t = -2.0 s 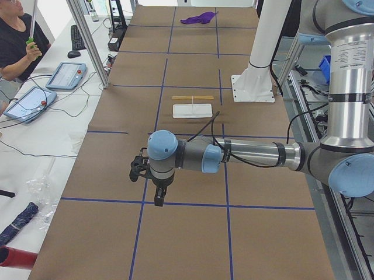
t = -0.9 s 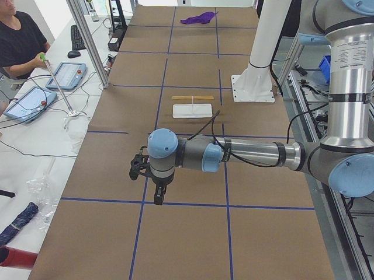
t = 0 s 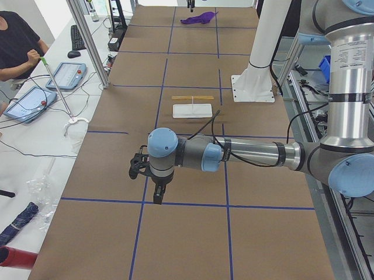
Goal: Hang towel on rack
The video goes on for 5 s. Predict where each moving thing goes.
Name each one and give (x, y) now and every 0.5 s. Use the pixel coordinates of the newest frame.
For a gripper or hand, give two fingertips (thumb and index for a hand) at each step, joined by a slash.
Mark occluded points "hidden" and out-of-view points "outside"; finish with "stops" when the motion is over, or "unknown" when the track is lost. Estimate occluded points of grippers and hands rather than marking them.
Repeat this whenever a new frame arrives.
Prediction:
purple towel: (199, 19) (199, 19) (199, 19) (199, 19) (199, 19) (199, 19) (197, 19) (193, 18) (189, 18) (180, 17) (167, 16)
human hand on the left: (37, 53)/(40, 57) (33, 64)/(35, 68) (30, 72)/(32, 75) stops
robot's left gripper: (160, 200)/(165, 179) (159, 200)/(165, 179) (159, 200)/(165, 179) (159, 200)/(165, 179) (159, 199)/(165, 178) (158, 199)/(164, 178) (158, 198)/(163, 177) (157, 197)/(163, 176) (157, 196)/(162, 175) (155, 192)/(161, 172) (143, 180)/(153, 161)
robot's right gripper: (191, 13)/(188, 9) (199, 17)/(195, 14) (202, 20)/(198, 15) (203, 21)/(199, 17) (202, 21)/(199, 17) (202, 21)/(199, 18) (200, 21)/(198, 18) (198, 20)/(197, 19) (194, 16)/(193, 16) (182, 6)/(181, 5) (166, 3)/(166, 3)

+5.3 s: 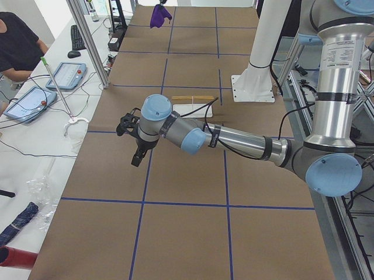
purple towel: (159, 16) (166, 24) (173, 32) (180, 37) (186, 39) (191, 40) stops
robot's left gripper: (137, 164)/(147, 146) (139, 129)/(147, 113) (149, 93)/(150, 76) (163, 74)/(161, 58) (174, 65)/(169, 50) (183, 61)/(176, 47) (189, 58)/(182, 44) (192, 54)/(185, 41) (193, 52)/(186, 39) (192, 48)/(188, 41) (190, 45)/(190, 44)
robot's right gripper: (160, 9)/(159, 8) (162, 21)/(162, 20) (171, 25)/(171, 25) (184, 32)/(183, 32) (189, 33)/(188, 33) (192, 31)/(191, 32) stops

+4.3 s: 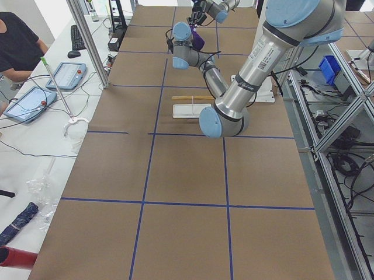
purple towel: (193, 40) (193, 40) (192, 41) (190, 42) (187, 45) (186, 46) (182, 51) (179, 55) (182, 61) (190, 69) (192, 79)
robot's left gripper: (193, 50)/(187, 39) (190, 45)/(190, 44) (190, 45)/(190, 44) (189, 45)/(189, 44) (189, 44)/(189, 44) (188, 40)/(188, 39) (175, 36)/(175, 35) (171, 43)/(171, 42) (174, 49)/(174, 49) (182, 59)/(182, 58) (185, 68)/(185, 68)
robot's right gripper: (193, 31)/(191, 31) (192, 31)/(191, 31) (195, 30)/(190, 31) (201, 26)/(190, 30) (200, 17)/(189, 21) (180, 4)/(173, 5) (167, 3)/(165, 0) (170, 4)/outside (179, 3)/outside (186, 5)/outside (188, 6)/(187, 1)

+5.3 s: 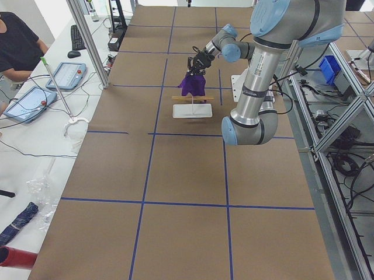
purple towel: (193, 86) (192, 95) (191, 103) stops
robot's left gripper: (186, 77)/(186, 77) (186, 95)/(186, 95) (186, 105)/(186, 105) (192, 110)/(186, 105) (192, 109)/(182, 99) (182, 108)/(174, 98) (167, 113)/(166, 101) (150, 128)/(154, 115) (145, 164)/(152, 147) (155, 190)/(162, 171) (158, 200)/(164, 180)

